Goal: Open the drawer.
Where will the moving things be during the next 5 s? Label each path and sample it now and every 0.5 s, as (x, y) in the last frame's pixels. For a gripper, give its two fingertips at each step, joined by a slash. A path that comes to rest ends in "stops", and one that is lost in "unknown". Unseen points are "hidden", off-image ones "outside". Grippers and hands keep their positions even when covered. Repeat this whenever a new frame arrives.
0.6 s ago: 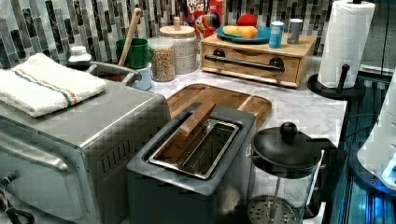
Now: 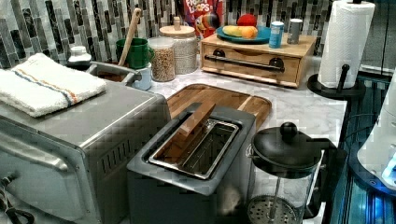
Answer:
black robot gripper: outside outside (201, 40)/(215, 30) (213, 45)/(225, 34) (230, 48)/(240, 37) (237, 56)/(247, 45) (231, 55)/(241, 44) (225, 54)/(235, 43) (218, 58)/(229, 45) (223, 69)/(234, 56) (232, 78)/(243, 64)

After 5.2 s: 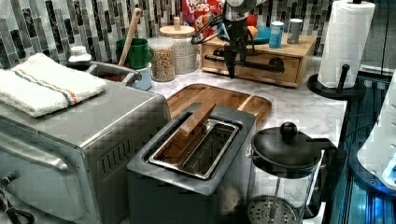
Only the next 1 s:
black robot gripper: (232, 79)/(243, 65) (222, 82)/(237, 69) (213, 85)/(231, 74)

